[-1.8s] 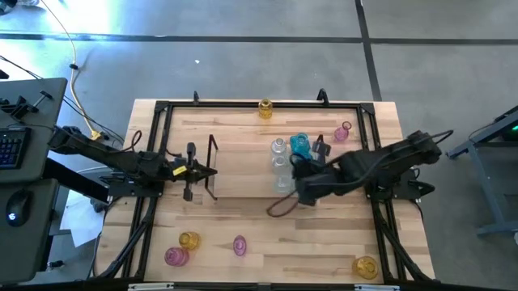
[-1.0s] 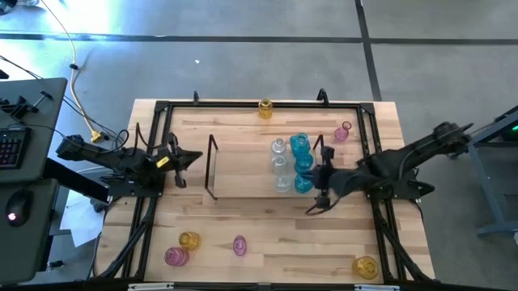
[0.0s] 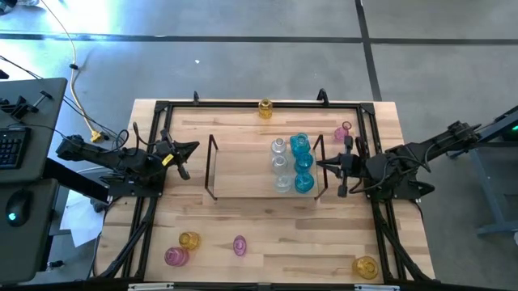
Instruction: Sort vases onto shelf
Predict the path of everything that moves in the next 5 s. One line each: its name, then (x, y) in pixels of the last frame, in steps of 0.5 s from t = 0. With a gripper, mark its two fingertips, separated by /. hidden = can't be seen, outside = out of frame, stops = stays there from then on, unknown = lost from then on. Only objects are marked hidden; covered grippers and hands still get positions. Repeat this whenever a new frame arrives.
robot's right gripper: (317, 163)/(317, 163) (323, 156)/(323, 156) (331, 172)/(331, 172) (337, 196)/(337, 196) (351, 215)/(351, 215) (369, 241)/(369, 241) (375, 259)/(380, 252) (372, 260)/(377, 252) (376, 257)/(382, 249) (370, 264)/(375, 255) (370, 268)/(375, 259)

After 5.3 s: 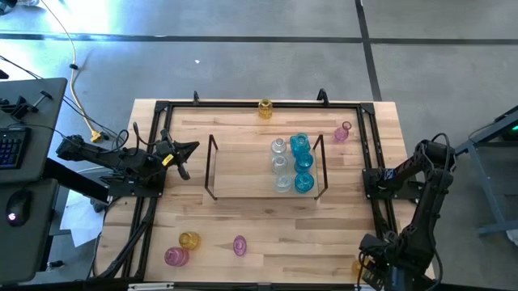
round amber glass vase: (365, 268) (365, 266) (351, 261) (328, 254) (301, 245) (282, 236) (276, 231) (271, 226) stops
robot's left gripper: (199, 143)/(199, 143) (199, 143)/(199, 143) (199, 143)/(199, 143) (199, 143)/(199, 143) (199, 143)/(199, 143) (199, 143)/(199, 143) (199, 143)/(199, 143) (199, 143)/(199, 143) (199, 143)/(199, 143) (204, 156)/(204, 156) (227, 170)/(227, 170)
robot's right gripper: (371, 268)/(375, 260) (371, 266)/(372, 263) (357, 258)/(357, 257) (333, 250)/(333, 249) (299, 244)/(299, 243) (282, 234)/(282, 233) (277, 223)/(277, 222) (275, 222)/(275, 221) (272, 220)/(271, 217) (272, 215)/(272, 212) (290, 210)/(290, 210)

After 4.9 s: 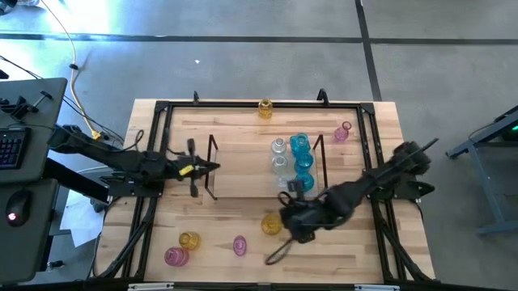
round amber glass vase: (271, 225) (271, 225) (271, 225) (271, 225) (270, 224) (268, 223) (266, 217) (262, 188) (259, 159) (259, 152) (259, 151)
robot's left gripper: (220, 166)/(220, 166) (252, 189)/(252, 189) (266, 207)/(265, 212) (271, 214)/(269, 223) (273, 212)/(272, 221) (272, 215)/(271, 224) (268, 214)/(267, 215) (256, 174)/(257, 176) (257, 147)/(258, 148) stops
robot's right gripper: (285, 209)/(285, 209) (308, 202)/(308, 202) (311, 199)/(311, 199) stops

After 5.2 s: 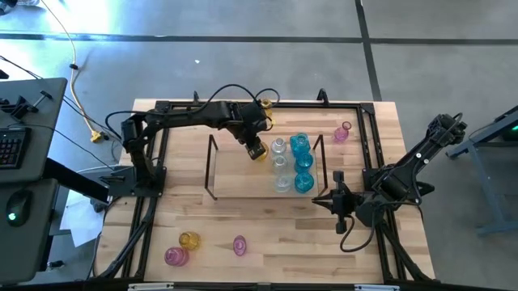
robot's left gripper: (258, 145)/(258, 147) (258, 146)/(258, 147) (258, 146)/(258, 147) (259, 144)/(260, 147) (259, 144)/(260, 147) (255, 141)/(256, 144) (261, 160)/(261, 160) (264, 158)/(264, 158) (263, 155)/(263, 155) (257, 156)/(257, 156) (228, 184)/(228, 184)

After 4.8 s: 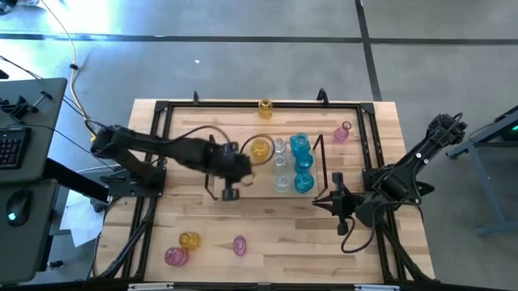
tall amber glass vase: (189, 241) (189, 241) (189, 241) (189, 241) (189, 241) (189, 240) (194, 235) (218, 220) (238, 193) (257, 166) (259, 164)
robot's left gripper: (245, 174)/(245, 174) (203, 203)/(203, 203) (172, 236)/(172, 237) (185, 229)/(186, 237) (184, 229)/(185, 237) (184, 233)/(184, 239) (188, 228)/(188, 228) (214, 210)/(214, 211) (246, 175)/(246, 175) (254, 161)/(254, 161) (257, 160)/(257, 160)

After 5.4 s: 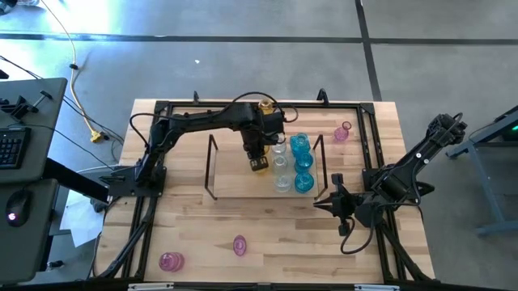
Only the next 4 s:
robot's left gripper: (257, 158)/(257, 158) (256, 158)/(257, 158) (257, 155)/(258, 158) (253, 160)/(253, 162) (272, 151)/(272, 151) (258, 129)/(258, 129) (235, 114)/(235, 114) (230, 106)/(230, 107) (229, 105)/(229, 105)
robot's right gripper: (314, 205)/(314, 205) (314, 205)/(314, 205) (314, 205)/(314, 205) (314, 205)/(314, 205) (308, 186)/(308, 186) (292, 134)/(292, 134) (273, 103)/(276, 97) (261, 104)/(267, 91) (262, 105)/(268, 94)

